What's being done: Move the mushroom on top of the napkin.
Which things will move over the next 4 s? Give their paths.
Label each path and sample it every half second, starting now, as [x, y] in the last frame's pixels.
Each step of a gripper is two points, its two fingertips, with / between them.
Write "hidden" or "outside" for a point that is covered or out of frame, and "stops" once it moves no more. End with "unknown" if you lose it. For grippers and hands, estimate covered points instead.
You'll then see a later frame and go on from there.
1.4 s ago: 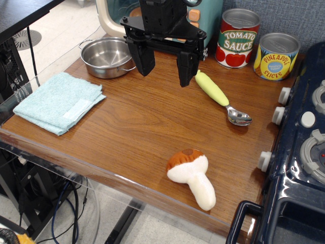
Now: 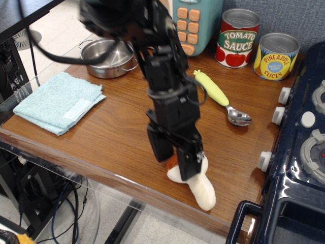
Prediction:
plush mushroom with brown cap: [192, 175] [192, 176] [186, 155] [144, 106] [81, 60] [63, 85] [54, 99] [61, 97] [54, 101]
black robot gripper: [165, 160]/[189, 178] [168, 162]/[188, 179] [166, 142]/[183, 157] [123, 95]/[140, 107] [57, 54]/[76, 62] [40, 83]/[60, 88] [30, 98]/[54, 102] [33, 91]/[61, 96] [21, 47]/[53, 56]

